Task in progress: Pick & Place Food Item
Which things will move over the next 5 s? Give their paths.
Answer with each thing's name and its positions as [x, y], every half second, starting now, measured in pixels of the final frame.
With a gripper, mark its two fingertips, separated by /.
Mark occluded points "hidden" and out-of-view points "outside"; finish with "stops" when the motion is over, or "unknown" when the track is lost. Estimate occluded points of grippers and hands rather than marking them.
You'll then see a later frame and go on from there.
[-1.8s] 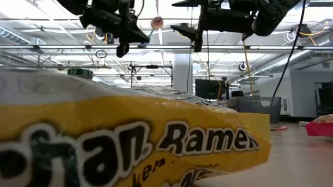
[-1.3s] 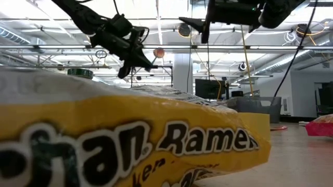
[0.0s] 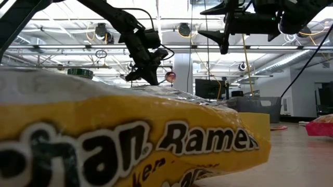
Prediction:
robot's left gripper: [157, 86]/[157, 86] [157, 94]/[157, 94] [155, 98]/[155, 98] [155, 98]/[155, 98] [154, 99]/[155, 99] [154, 99]/[155, 99] [158, 99]/[158, 99] [154, 103]/[155, 103] [153, 107]/[153, 106] [151, 109]/[152, 108] [151, 109]/[154, 108]
robot's right gripper: [199, 15]/[198, 32] [199, 15]/[198, 32] [199, 17]/[198, 33] [199, 17]/[198, 34] [199, 18]/[198, 34] [199, 18]/[198, 34] [199, 18]/[198, 34] [199, 20]/[198, 36] [199, 22]/[199, 38] stops

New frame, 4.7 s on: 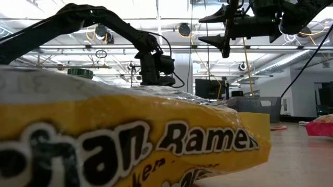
robot's left gripper: [152, 109]/[152, 108] [150, 109]/[156, 107] [158, 86]/[166, 82] [152, 28]/[157, 23] [141, 18]/[146, 12] [125, 20]/[125, 7] [113, 4]/outside outside [118, 6]/outside [100, 9]/outside [82, 5]/outside
robot's right gripper: [199, 23]/[199, 39] [199, 23]/[199, 39] [199, 23]/[199, 39] [198, 27]/[200, 42] [198, 26]/[200, 42] [198, 37]/[203, 51] [198, 45]/[204, 58] [192, 42]/[197, 57] [186, 39]/[191, 55] [185, 27]/[188, 45] [184, 22]/[186, 41]

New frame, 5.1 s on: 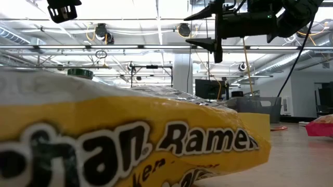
robot's left gripper: [80, 4]/outside outside outside outside [123, 34]/[125, 27] [139, 82]/[141, 82] [137, 102]/[140, 106] [137, 104]/[139, 109] [134, 112]/[136, 118] [132, 119]/[133, 123] [134, 121]/[134, 122]
robot's right gripper: [184, 21]/[186, 40] outside/[185, 22] outside outside outside outside outside outside outside outside outside/[239, 12]

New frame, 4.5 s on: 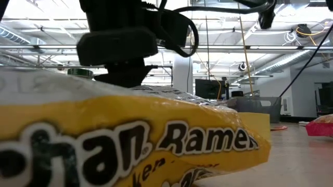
iridescent spoon with green handle: hidden hidden hidden [140, 60] [157, 29] [195, 9] [197, 9] [198, 9] [200, 8] [203, 4] hidden
robot's left gripper: [132, 119]/[133, 123] [134, 121]/[134, 122] [124, 86]/[124, 86] [143, 22]/[143, 22] outside outside outside outside outside outside outside
robot's right gripper: outside outside/[239, 12] outside/[239, 14] outside/[239, 15] outside outside outside outside outside outside outside

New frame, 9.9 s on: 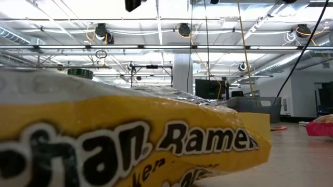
iridescent spoon with green handle: hidden [151, 28] [150, 33] [148, 43] [151, 52] [157, 67] [161, 80] hidden hidden hidden hidden
robot's left gripper: outside [152, 29]/[152, 29] [145, 55]/[145, 54] [151, 51]/[151, 51] [152, 60]/[153, 60] [156, 78]/[156, 78] [159, 91]/[159, 91] [157, 99]/[157, 99] [159, 104]/[159, 104] stops
robot's right gripper: outside outside outside outside [186, 6]/[190, 18] [202, 8]/[206, 18] [220, 21]/[224, 32] [224, 22]/[227, 34] stops

